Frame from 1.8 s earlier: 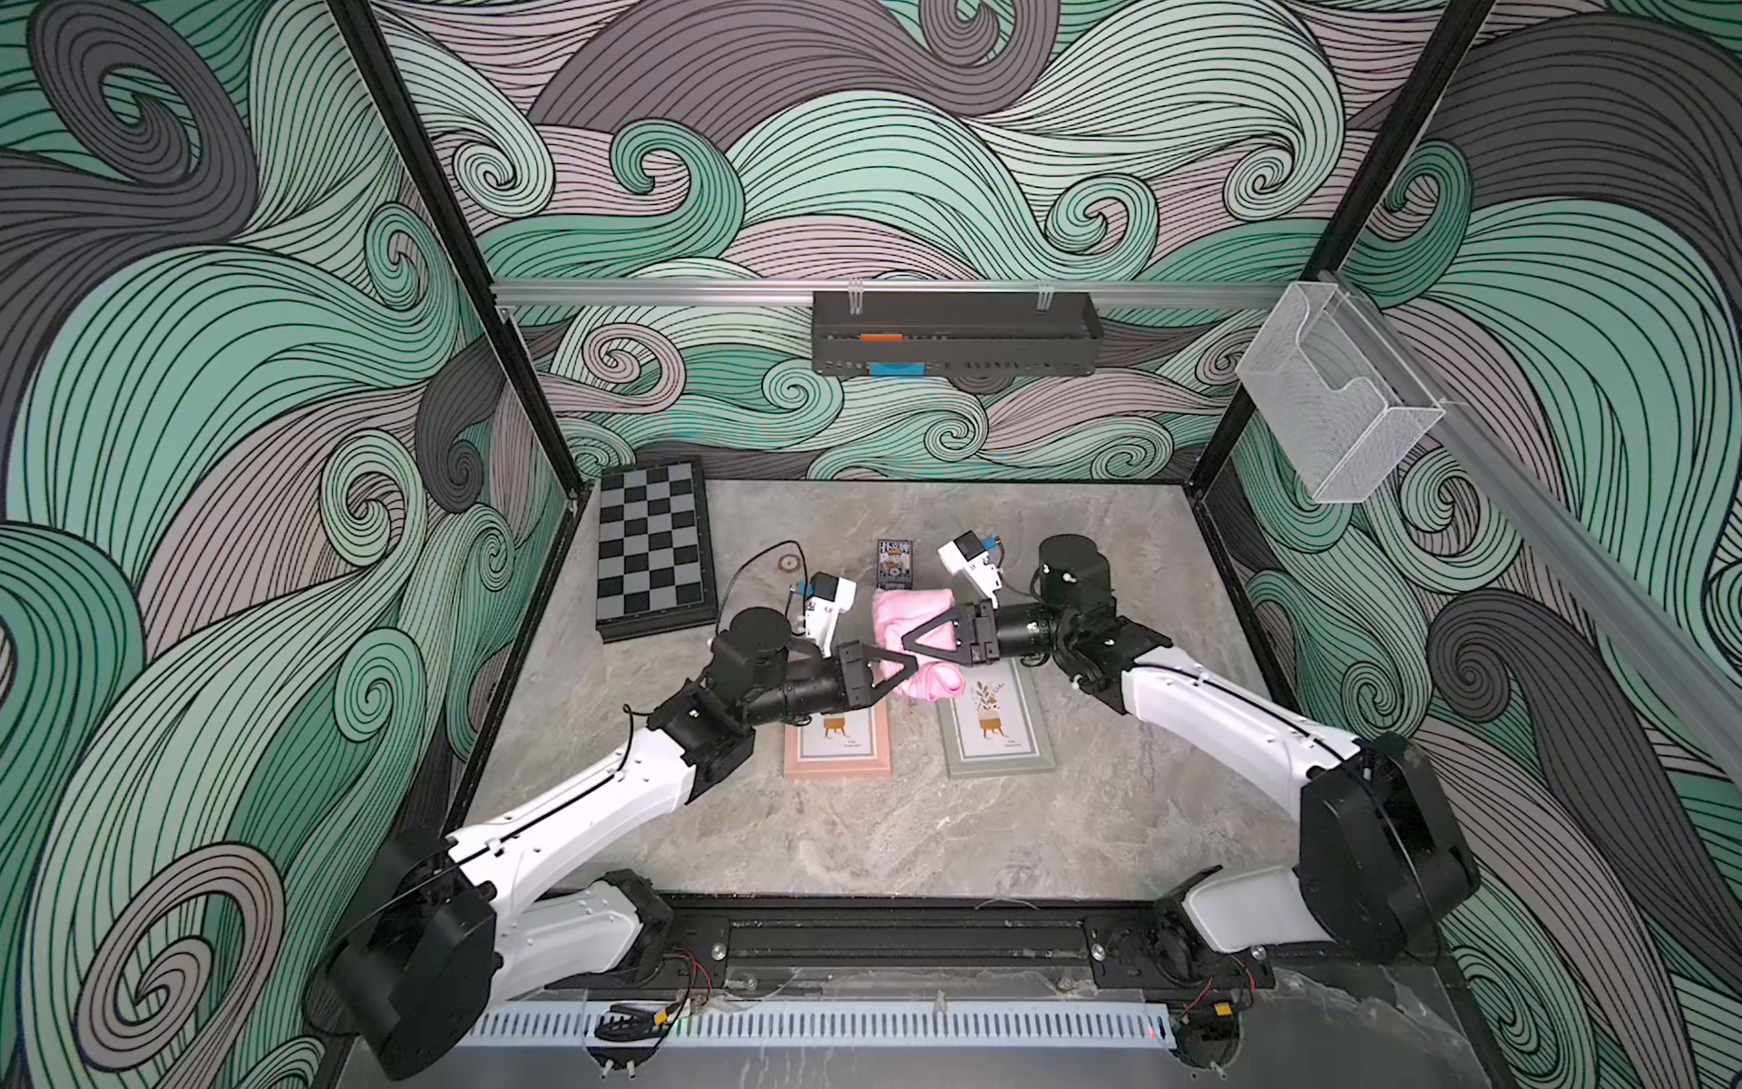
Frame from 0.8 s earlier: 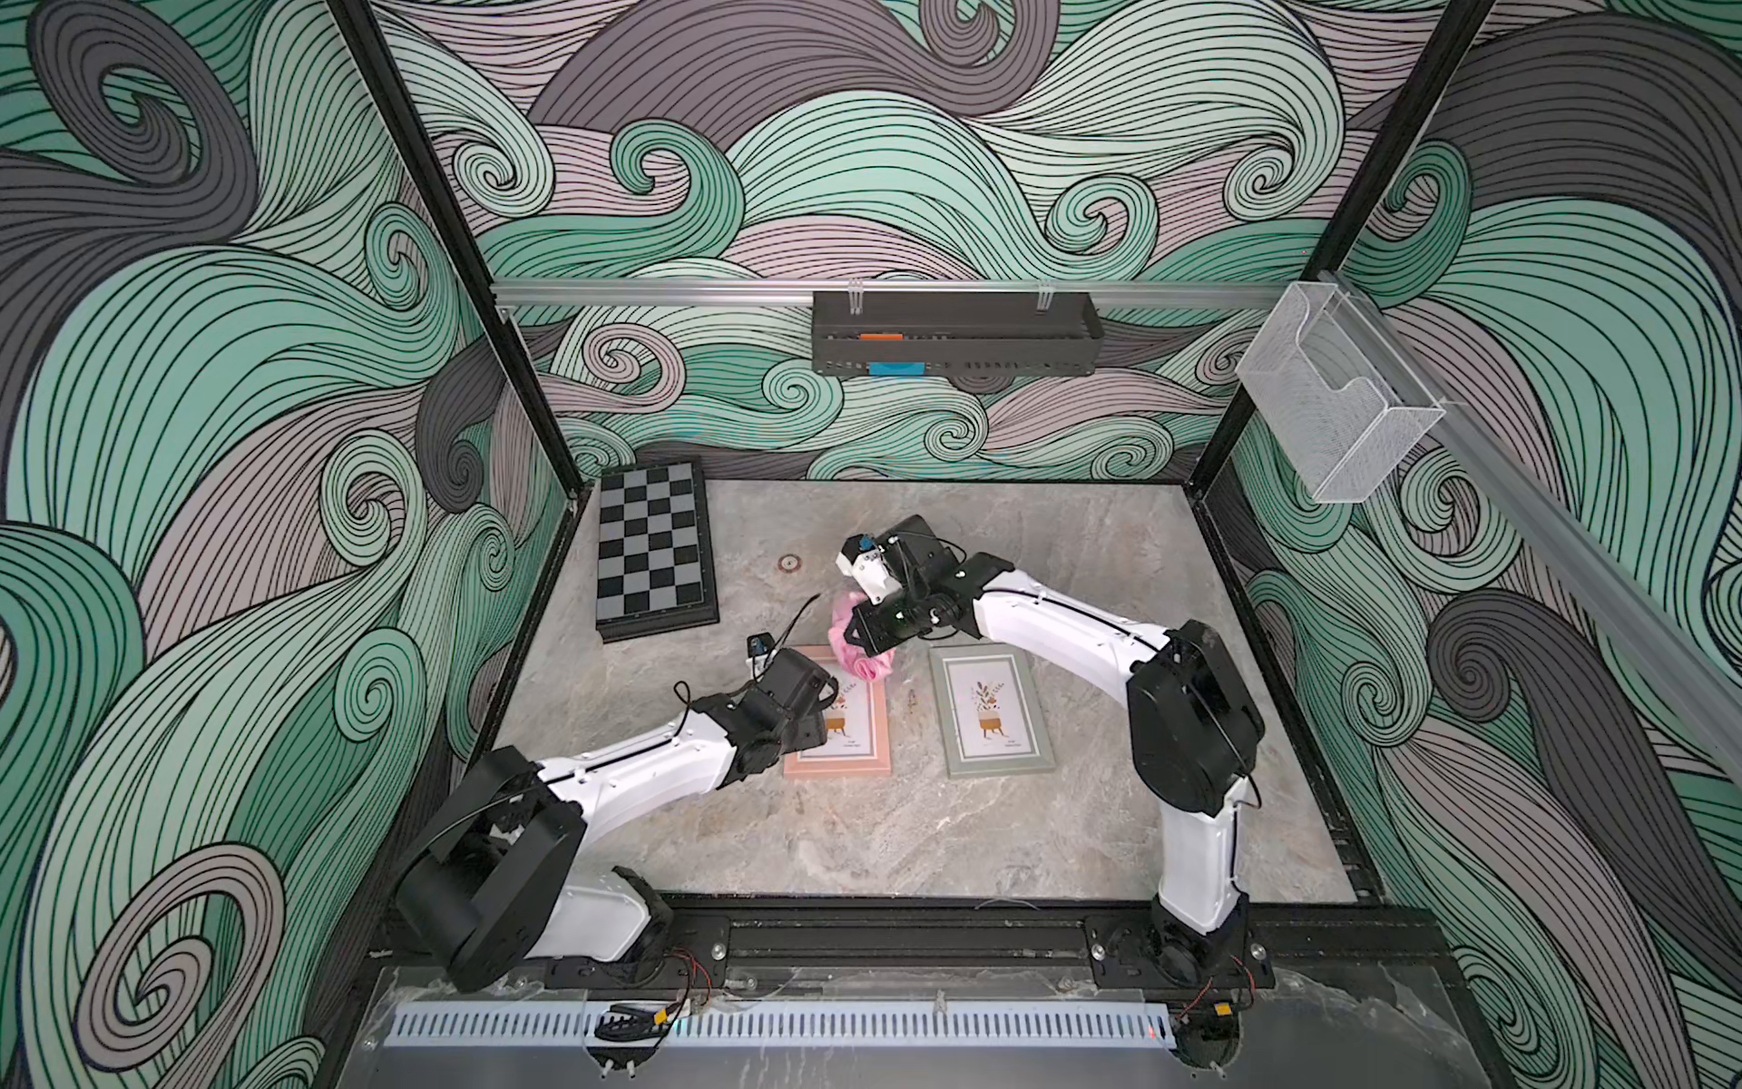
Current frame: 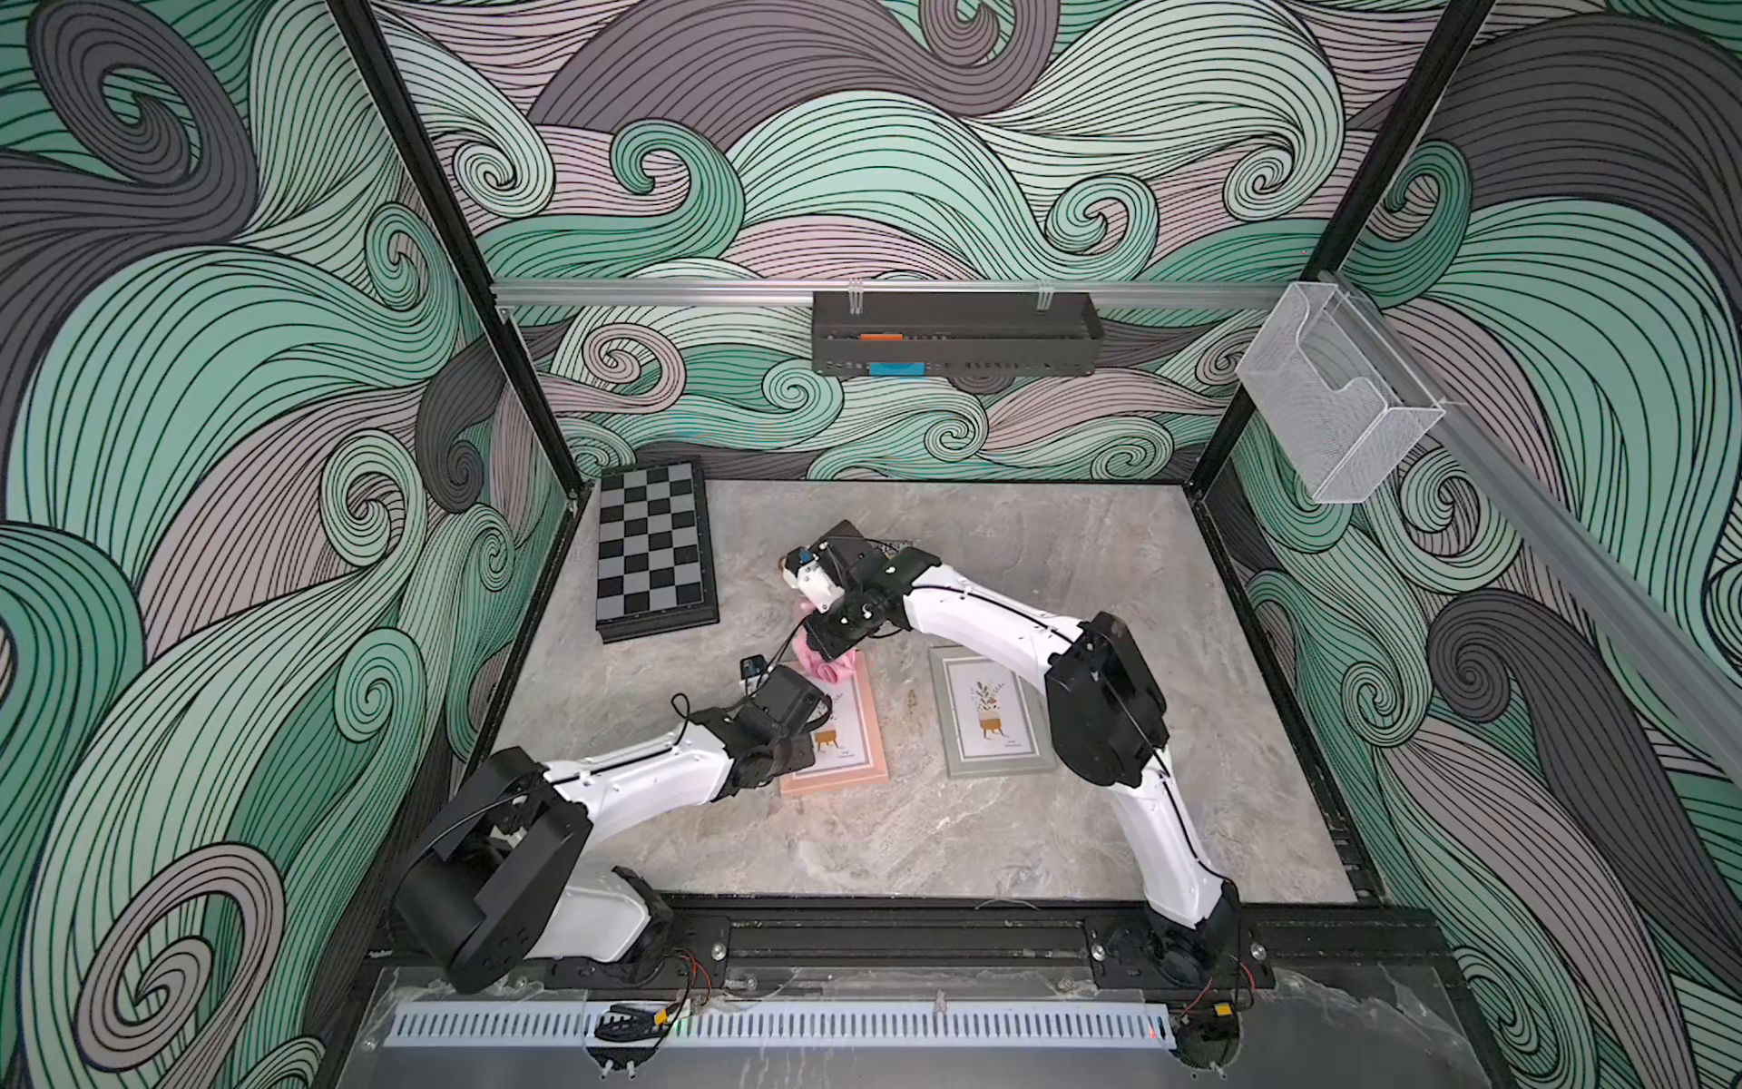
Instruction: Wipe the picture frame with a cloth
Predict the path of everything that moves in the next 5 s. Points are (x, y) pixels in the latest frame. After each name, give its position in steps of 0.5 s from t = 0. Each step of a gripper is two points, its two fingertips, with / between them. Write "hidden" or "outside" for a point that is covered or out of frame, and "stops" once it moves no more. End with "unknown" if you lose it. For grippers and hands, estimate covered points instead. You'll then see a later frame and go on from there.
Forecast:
pink cloth: (822, 656) (788, 651) (845, 660) (770, 640) (814, 641) (879, 645) (893, 665) (921, 719) (912, 696) (920, 714) (914, 744)
right gripper: (814, 645)/(825, 656) (785, 650)/(796, 661) (831, 660)/(842, 669) (770, 645)/(781, 656) (809, 641)/(820, 651) (866, 640)/(876, 648) (878, 660)/(889, 668) (903, 711)/(913, 719) (893, 687)/(904, 695) (901, 704)/(912, 712) (896, 734)/(907, 743)

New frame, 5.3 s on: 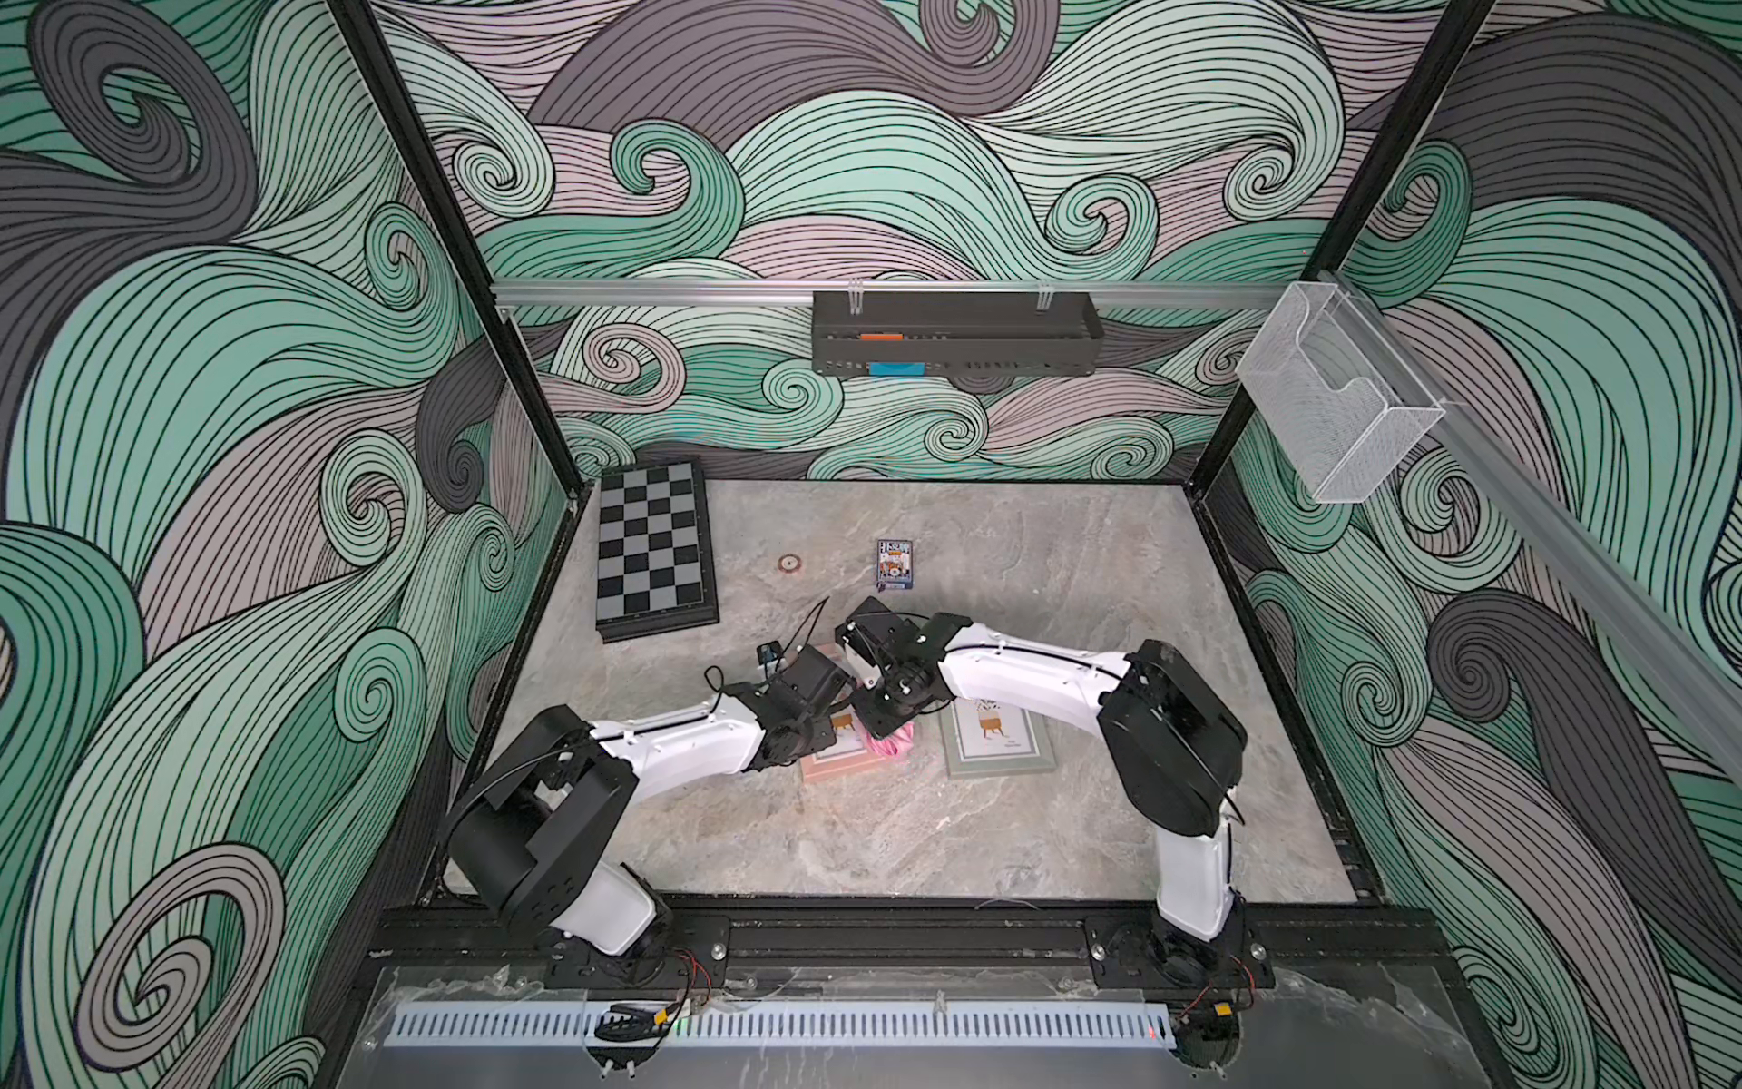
pink cloth: (887, 735) (865, 685) (857, 724) (852, 734) (858, 738) (866, 775) (869, 785) (912, 753) (943, 734) (920, 737) (890, 742)
left gripper: (833, 724)/(822, 741) (833, 724)/(822, 741) (833, 724)/(822, 741) (833, 724)/(822, 741) (834, 726)/(823, 742) (836, 725)/(825, 741) (832, 723)/(821, 740) (820, 729)/(809, 746) (824, 732)/(814, 749) (845, 710)/(833, 732) (872, 693)/(859, 726)
right gripper: (871, 724)/(882, 732) (850, 675)/(861, 683) (846, 710)/(857, 718) (841, 721)/(852, 729) (850, 726)/(861, 734) (859, 769)/(870, 778) (867, 782)/(877, 793) (912, 751)/(920, 764) (940, 736)/(948, 750) (913, 735)/(922, 749) (876, 735)/(884, 749)

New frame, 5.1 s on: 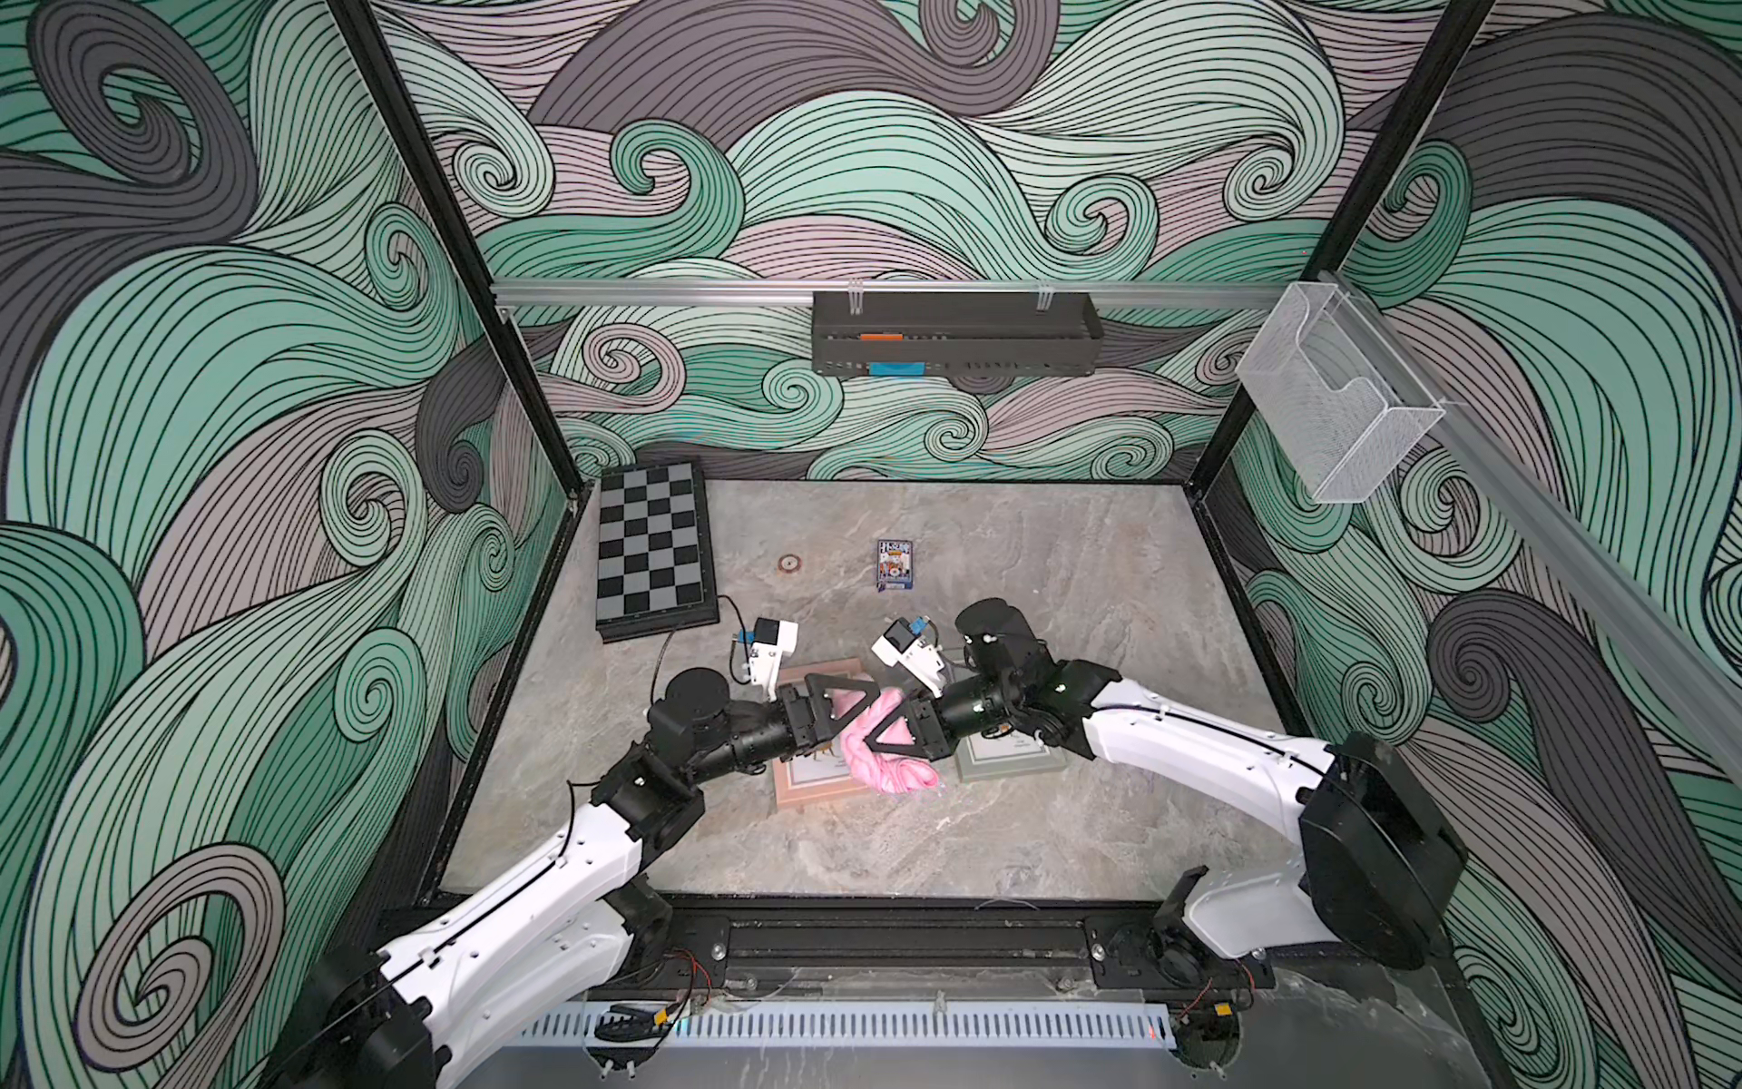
pink cloth: (882, 743) (880, 742) (878, 739) (838, 721) (776, 720) (753, 733) (767, 719) (808, 686) (806, 702) (802, 706) (806, 723)
pink picture frame: (825, 732) (825, 732) (825, 732) (825, 732) (825, 732) (825, 732) (831, 736) (838, 738) (844, 732) (851, 719) (856, 705)
left gripper: (879, 689)/(866, 724) (879, 694)/(867, 722) (874, 698)/(866, 717) (827, 696)/(823, 709) (773, 705)/(768, 716) (761, 717)/(753, 725) (770, 705)/(762, 714) (806, 670)/(797, 681) (796, 685)/(788, 696) (793, 690)/(785, 701) (803, 705)/(795, 716)
right gripper: (866, 735)/(874, 749) (862, 733)/(870, 747) (862, 727)/(868, 745) (860, 717)/(871, 735) (853, 712)/(868, 727) (848, 711)/(861, 727) (846, 709)/(860, 727) (849, 708)/(863, 724) (853, 700)/(867, 716) (860, 687)/(874, 704) (867, 675)/(880, 692)

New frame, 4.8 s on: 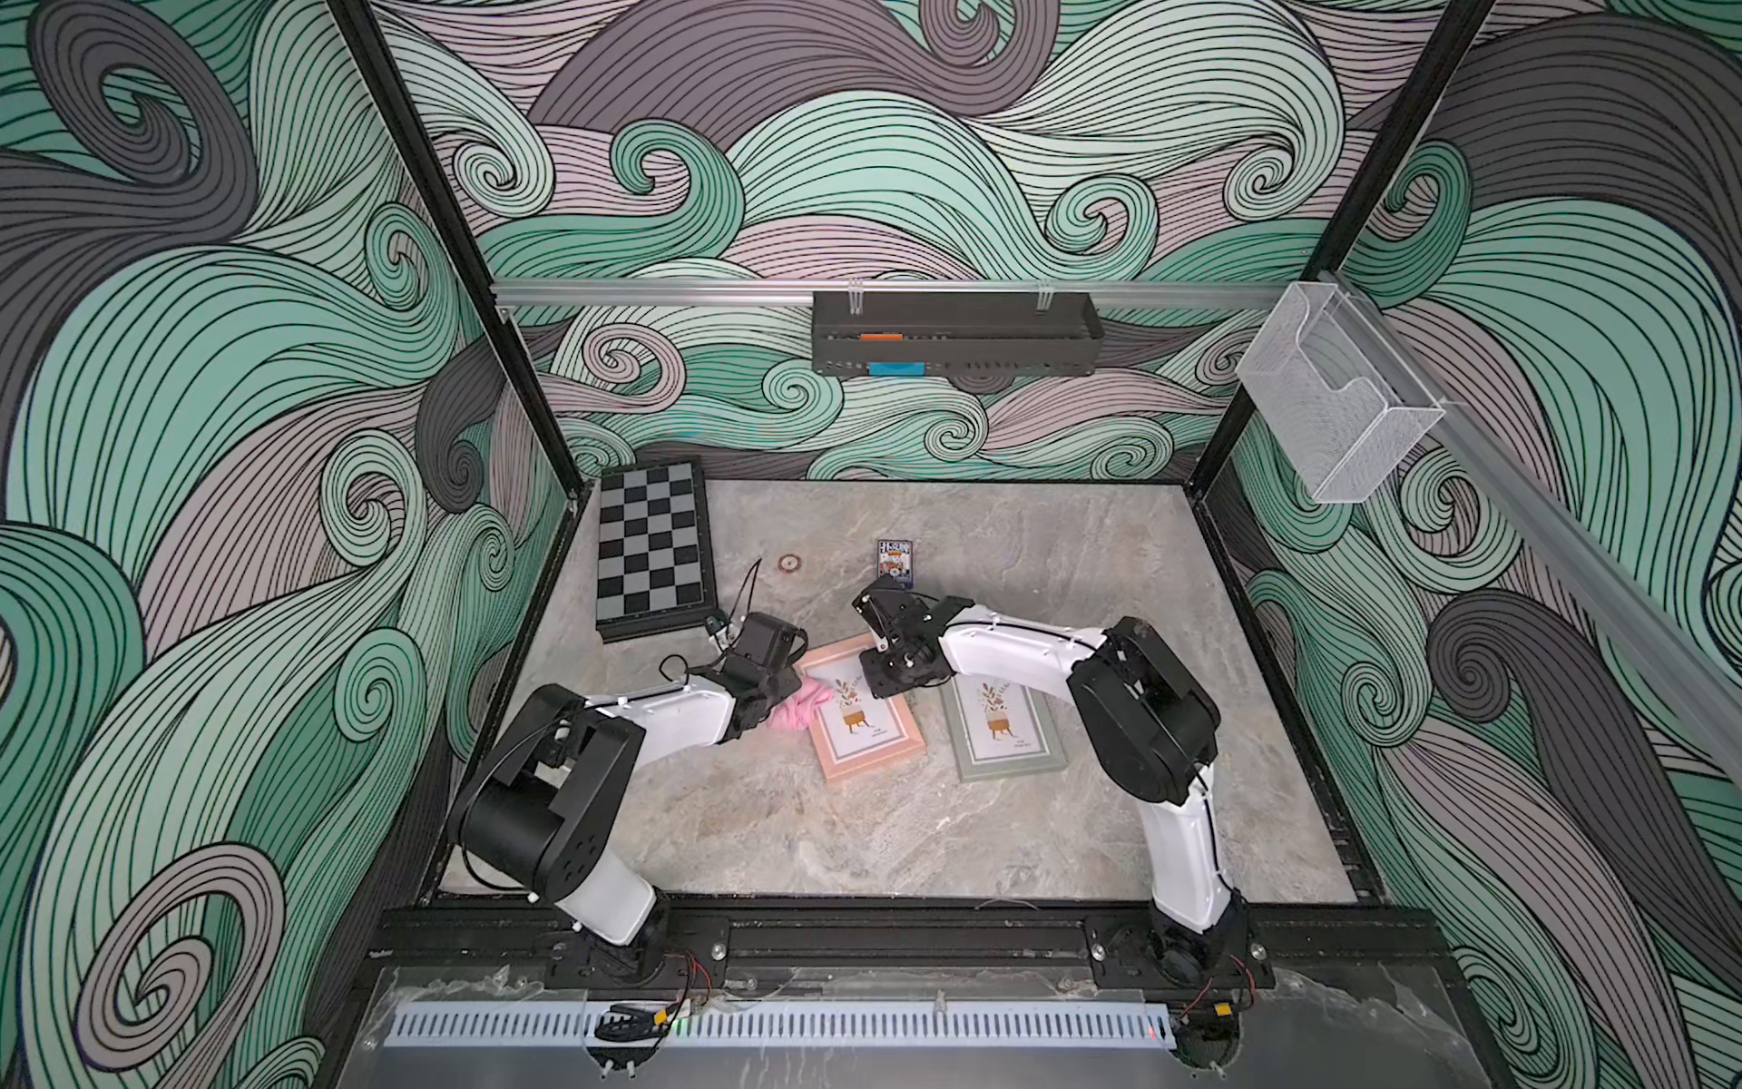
pink cloth: (797, 705) (818, 747) (837, 771) (854, 778) (891, 787) (921, 797) (872, 807) (868, 797) (913, 776) (898, 755) (849, 692)
left gripper: (795, 689)/(787, 700) (814, 728)/(806, 739) (830, 751)/(821, 761) (842, 755)/(834, 766) (880, 762)/(872, 772) (917, 771)/(908, 782) (872, 788)/(862, 799) (869, 777)/(858, 788) (911, 754)/(900, 765) (897, 734)/(887, 745) (844, 672)/(836, 683)

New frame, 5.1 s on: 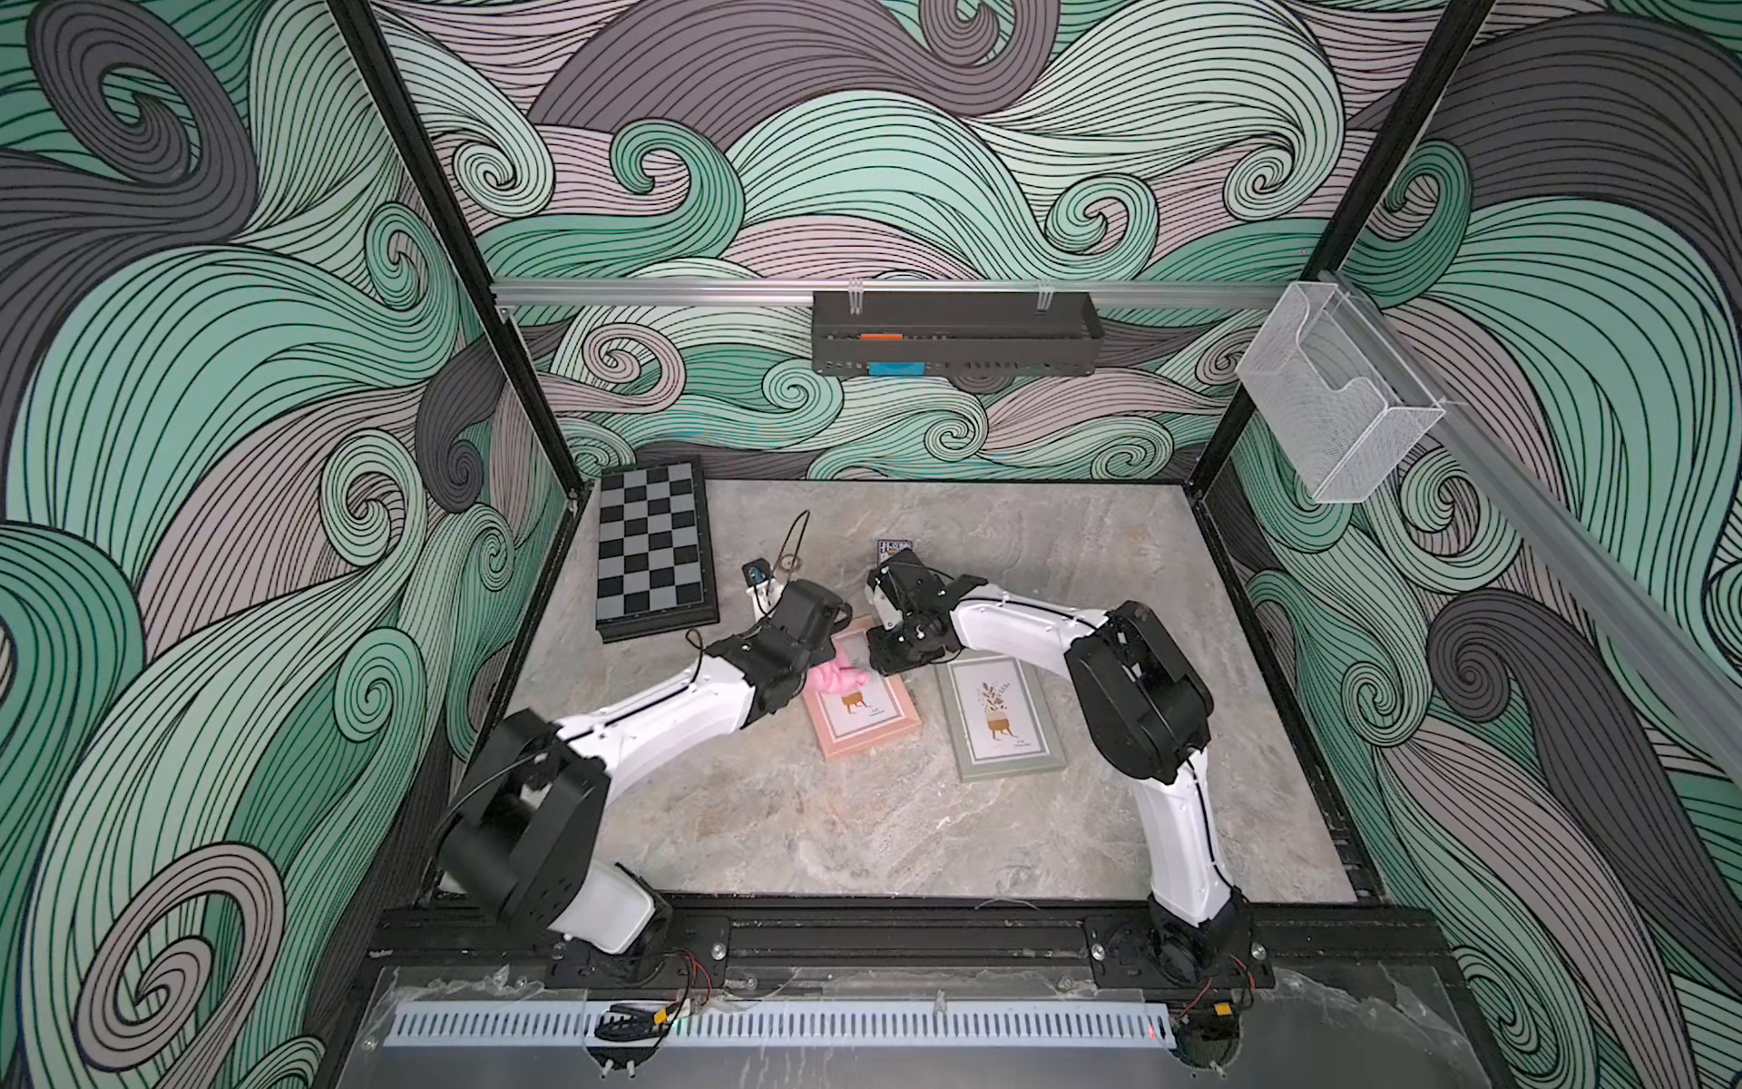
pink cloth: (836, 675) (846, 667) (879, 730) (846, 670) (843, 739) (781, 745) (757, 745) (747, 747) (738, 740) stops
left gripper: (830, 656)/(822, 667) (841, 648)/(833, 659) (882, 713)/(871, 724) (846, 648)/(838, 659) (844, 719)/(833, 730) (786, 729)/(775, 740) (760, 724)/(745, 738) (749, 706)/(722, 736) (715, 697)/(687, 724) (679, 706)/(648, 716) (653, 716)/(621, 721)
right gripper: (874, 653)/(885, 672) (874, 653)/(885, 672) (874, 653)/(885, 672) (874, 653)/(885, 672) (875, 656)/(886, 675) (879, 669)/(890, 688) (879, 688)/(891, 708) (880, 678)/(895, 702) (961, 656)/(980, 682) (1098, 660)/(1119, 683) (1075, 656)/(1092, 681)

